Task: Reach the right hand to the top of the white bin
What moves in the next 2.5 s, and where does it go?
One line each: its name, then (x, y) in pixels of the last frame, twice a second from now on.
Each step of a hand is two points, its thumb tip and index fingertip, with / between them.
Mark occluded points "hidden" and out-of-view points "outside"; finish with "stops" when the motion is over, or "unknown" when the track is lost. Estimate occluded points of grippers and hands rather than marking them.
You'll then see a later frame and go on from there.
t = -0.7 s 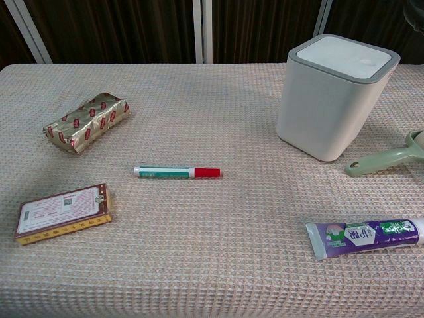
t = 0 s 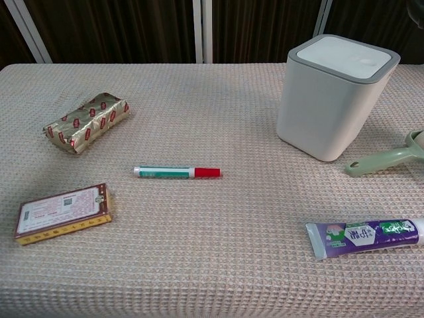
right black robot hand: (423, 27)/(410, 5) (423, 50)/(399, 22) (423, 68)/(394, 42) (421, 68)/(383, 53) (418, 67)/(378, 61) outside

